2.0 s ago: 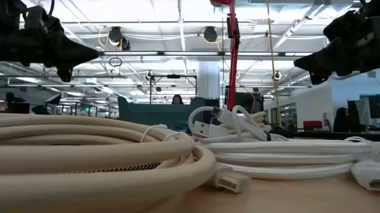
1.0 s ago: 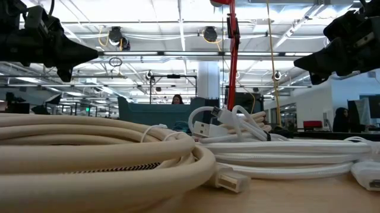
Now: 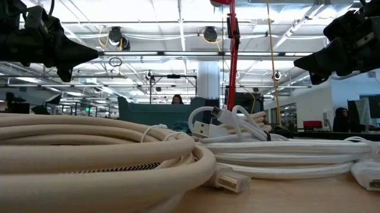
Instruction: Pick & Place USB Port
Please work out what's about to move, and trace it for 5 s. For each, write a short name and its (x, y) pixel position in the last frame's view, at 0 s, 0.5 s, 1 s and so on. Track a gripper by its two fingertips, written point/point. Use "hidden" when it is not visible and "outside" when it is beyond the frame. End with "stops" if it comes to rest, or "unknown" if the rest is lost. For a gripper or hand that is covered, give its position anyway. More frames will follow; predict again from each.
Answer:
robot's left gripper: (99, 56)/(98, 54) (99, 56)/(98, 54) (98, 38)/(98, 36) outside outside outside (149, 25)/(150, 23) (122, 59)/(123, 58) (115, 92)/(116, 92) (118, 112)/(122, 110) (125, 118)/(129, 115)
robot's right gripper: (296, 85)/(296, 85) (296, 85)/(296, 85) (296, 85)/(296, 85) (295, 79)/(295, 79) outside outside (214, 8)/(214, 8) (219, 27)/(219, 27) (225, 53)/(227, 55) (225, 54)/(229, 58) (225, 54)/(229, 59)

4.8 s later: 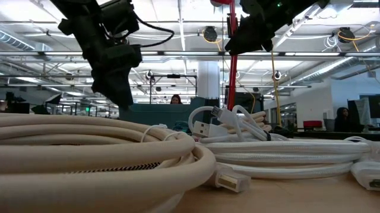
light blue coiled cable: hidden hidden hidden hidden hidden hidden hidden hidden (151, 89) (154, 76) (149, 79)
robot's left gripper: (127, 110)/(132, 106) (130, 121)/(135, 119) (133, 131)/(138, 129) (133, 131)/(138, 129) (133, 131)/(138, 129) (129, 141)/(133, 141) (132, 135)/(133, 135) (141, 123)/(142, 122) (157, 81)/(158, 82) (151, 76)/(152, 76) (153, 78)/(154, 79)

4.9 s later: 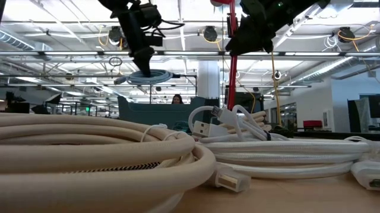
light blue coiled cable: (148, 77) (154, 89) (160, 101) (165, 106) hidden hidden hidden hidden hidden hidden hidden
robot's left gripper: (149, 77)/(149, 78) (159, 100)/(159, 101) (165, 103)/(165, 103) (165, 104)/(166, 104) (168, 116)/(169, 116) (174, 116)/(174, 117) (171, 113)/(173, 116) (175, 74)/(178, 75) (162, 43)/(163, 38) (135, 57)/(136, 62) (137, 64)/(141, 69)
robot's right gripper: (225, 55)/(229, 59) (224, 53)/(228, 58) (224, 53)/(228, 58) (224, 53)/(228, 58) (224, 52)/(228, 57) (224, 52)/(228, 57) (224, 52)/(228, 57) (225, 55)/(230, 60) (227, 60)/(230, 67) (215, 79)/(217, 89) (211, 73)/(211, 82)

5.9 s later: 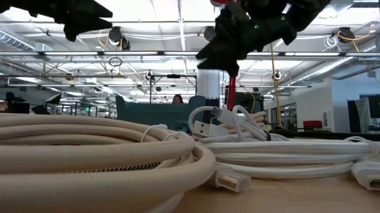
off-white bundled USB cable: hidden hidden hidden hidden hidden hidden hidden (159, 113) hidden (222, 0) (222, 1)
robot's left gripper: (113, 25)/(113, 15) (113, 23)/(113, 13) (113, 23)/(112, 12) (113, 22)/(112, 12) (113, 22)/(112, 11) (113, 22)/(112, 11) (113, 22)/(112, 12) (110, 26)/(109, 17) (109, 31)/(108, 23) (144, 13)/(145, 4) (166, 15)/(167, 6)
robot's right gripper: (195, 64)/(197, 72) (157, 91)/(159, 95) (132, 106)/(132, 106) (132, 122)/(134, 121) (125, 126)/(128, 125) (130, 147)/(132, 146) (136, 145)/(137, 145) (149, 93)/(149, 93) outside outside outside

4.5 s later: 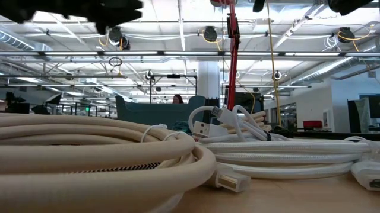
off-white bundled USB cable: (222, 0) (222, 1) hidden hidden hidden hidden hidden (242, 0) (241, 0) (240, 0) hidden
robot's left gripper: (144, 13)/(145, 4) (166, 15)/(167, 6) (165, 18)/(166, 8) (165, 20)/(166, 10) (171, 12)/(171, 0) outside outside outside outside outside outside

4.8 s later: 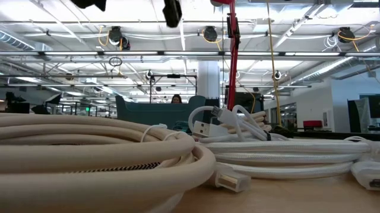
off-white bundled USB cable: hidden (205, 4) hidden hidden (238, 5) (240, 7) (241, 9) (242, 10) (242, 11) hidden (267, 7)
robot's left gripper: outside (211, 15)/(211, 14) outside outside outside outside outside outside outside outside outside
robot's right gripper: outside outside/(282, 8) (341, 46)/(314, 37) outside outside outside (257, 6)/outside outside outside outside outside

